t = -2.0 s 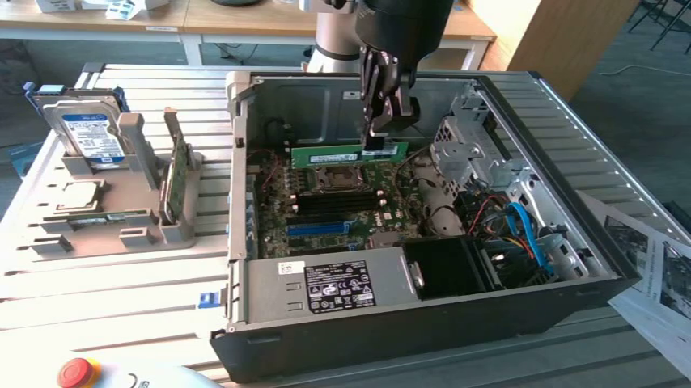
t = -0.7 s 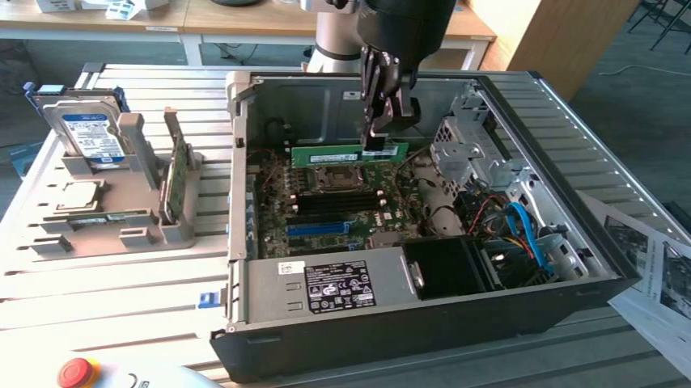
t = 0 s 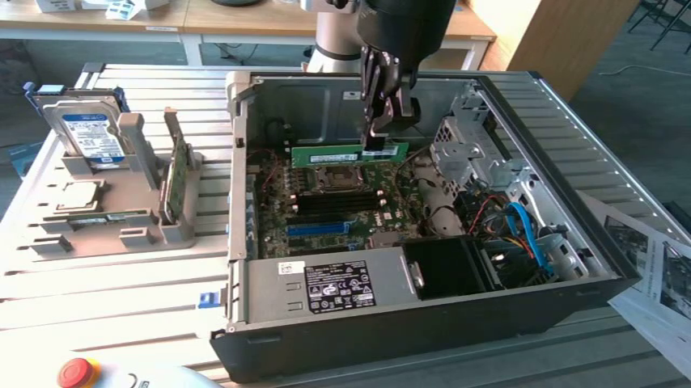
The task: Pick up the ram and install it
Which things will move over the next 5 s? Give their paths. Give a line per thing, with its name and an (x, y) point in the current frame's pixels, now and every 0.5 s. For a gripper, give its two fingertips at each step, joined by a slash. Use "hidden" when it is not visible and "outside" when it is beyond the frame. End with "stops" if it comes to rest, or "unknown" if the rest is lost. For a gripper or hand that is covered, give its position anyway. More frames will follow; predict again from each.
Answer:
green RAM stick: (350, 154) (351, 153) (351, 150) (352, 148) (352, 142) (352, 135) (353, 129) (353, 123) stops
gripper: (370, 148)/(370, 149) (370, 146)/(370, 147) (371, 144)/(371, 145) (372, 141)/(372, 142) (372, 137)/(372, 138) (372, 133)/(372, 134) (372, 121)/(372, 122) (372, 114)/(372, 115) stops

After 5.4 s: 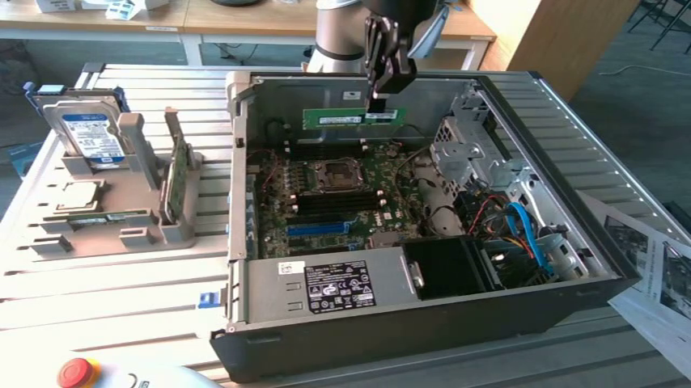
green RAM stick: (354, 119) (353, 123) (352, 128) (351, 133) (350, 137) (350, 141) (349, 145) (348, 150) (347, 154) (346, 158) (345, 161)
gripper: (372, 110)/(372, 111) (371, 114)/(371, 115) (370, 120)/(370, 121) (369, 125)/(369, 126) (368, 130)/(368, 131) (367, 134)/(367, 135) (365, 139)/(366, 140) (364, 144)/(364, 145) (363, 148)/(363, 149) (361, 152)/(362, 153) (360, 155)/(361, 156)

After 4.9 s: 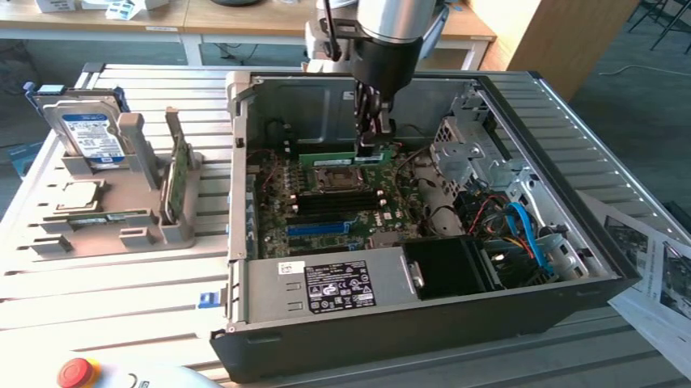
green RAM stick: (345, 161) (345, 164) (343, 167) (342, 170) (341, 174) (340, 177) (339, 179) stops
gripper: (361, 155)/(361, 155) (359, 158)/(359, 159) (358, 162)/(358, 162) (357, 165)/(357, 166) (355, 169)/(356, 169) (354, 172)/(354, 173) (353, 175)/(353, 175) stops

